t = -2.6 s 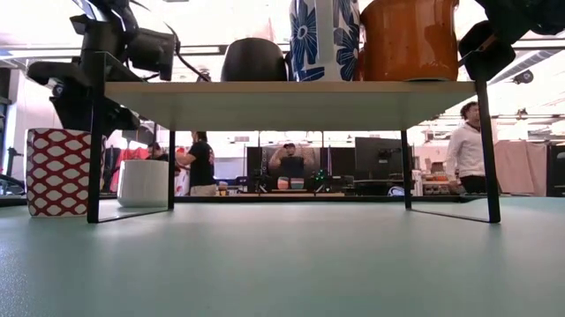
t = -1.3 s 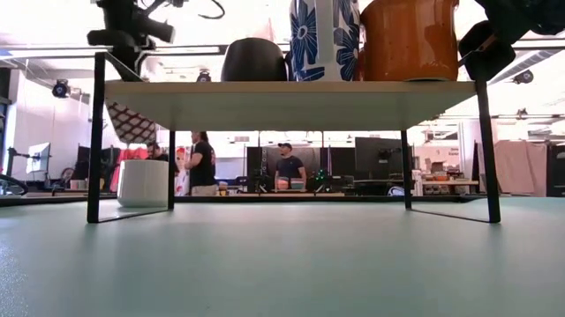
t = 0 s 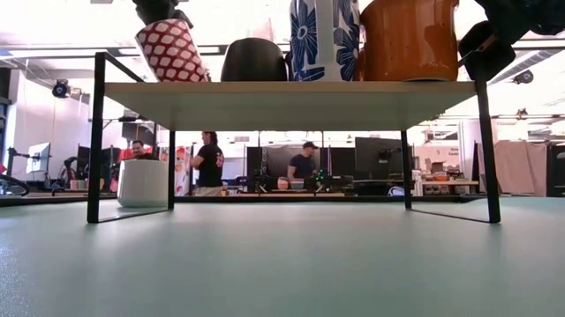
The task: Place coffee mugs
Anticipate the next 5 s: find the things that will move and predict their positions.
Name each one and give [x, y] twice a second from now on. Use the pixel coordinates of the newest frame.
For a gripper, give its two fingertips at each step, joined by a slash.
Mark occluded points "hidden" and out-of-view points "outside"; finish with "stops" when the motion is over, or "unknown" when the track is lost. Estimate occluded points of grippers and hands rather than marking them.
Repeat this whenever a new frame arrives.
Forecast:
red and white patterned mug: [172, 55] [175, 58] [179, 62] [186, 64] [193, 66] [197, 69] stops
robot's left gripper: [179, 55]/[179, 54] [184, 62]/[184, 62] [187, 67]/[186, 66] [190, 67]/[189, 65] [199, 60]/[198, 59] [199, 45]/[197, 42] [156, 56]/[154, 54] [130, 119]/[129, 118] [127, 152]/[126, 152] [133, 169]/[132, 169] [133, 175]/[133, 175]

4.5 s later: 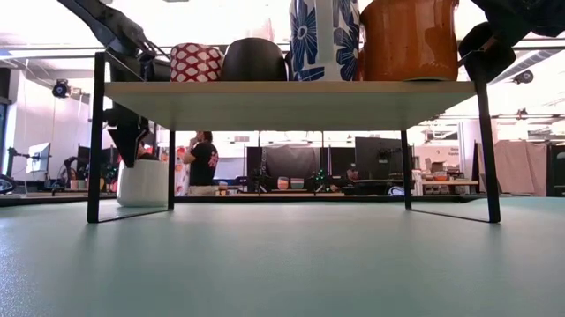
white mug with lettering: [144, 183] [134, 181] [137, 156] [173, 92] [211, 25] hidden hidden hidden hidden [169, 10] [144, 44]
robot's left gripper: [133, 169]/[132, 169] [133, 175]/[133, 175] [142, 152]/[142, 152] [171, 79]/[171, 79] [209, 9]/[209, 9] outside outside outside outside outside outside

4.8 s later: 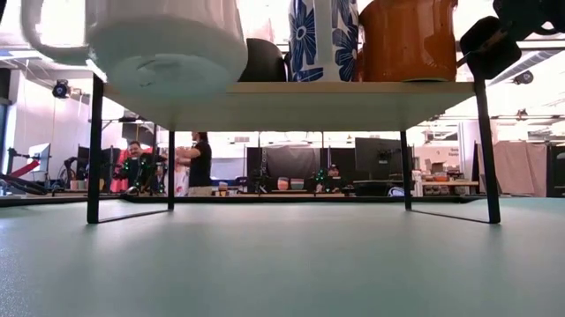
white mug with lettering: [157, 25] [125, 73] [121, 120] [116, 159] [116, 159] [123, 160] [133, 136] [155, 68] [202, 30] [241, 18] [230, 31]
robot's left gripper: outside [166, 24]/[167, 22] [189, 65]/[195, 61] [187, 82]/[204, 70] [120, 56]/[80, 29] [65, 114]/outside [76, 129]/[68, 127] outside outside outside [238, 2]/[238, 1]

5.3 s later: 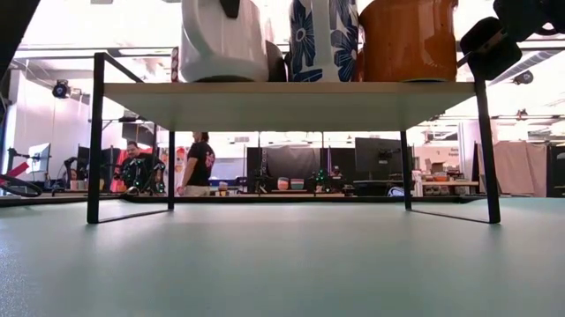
white mug with lettering: [223, 40] [230, 41] [234, 42] [235, 42] [235, 42] [227, 44] [223, 46] [229, 45] [234, 45] [241, 46] [245, 46]
robot's left gripper: [233, 18]/[233, 16] [242, 23]/[244, 20] [253, 3]/outside outside [194, 12]/[188, 5] [203, 16]/[197, 11] [201, 28]/[195, 24] [222, 22]/[215, 17] [235, 14]/[229, 9] [244, 24]/[237, 20] [249, 22]/[242, 18]

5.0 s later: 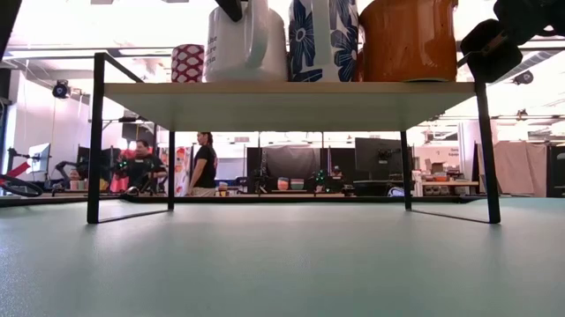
green leaf-patterned mug: hidden hidden hidden hidden hidden hidden hidden hidden [9, 109] [21, 130] [36, 140]
robot's left gripper: [249, 22]/[242, 18] [252, 19]/[247, 16] outside outside outside outside outside outside [15, 16]/[16, 14] [64, 81]/[71, 80] [107, 75]/[125, 69]

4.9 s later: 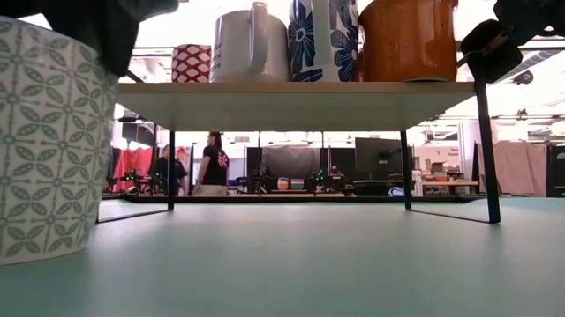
green leaf-patterned mug: [34, 140] [39, 140] [39, 140] [40, 140] [44, 96] [96, 18] [165, 6] [157, 21] [156, 30] [160, 36] [164, 38]
robot's left gripper: [101, 81]/[115, 78] outside outside outside outside outside outside outside outside [171, 2]/[171, 2] outside

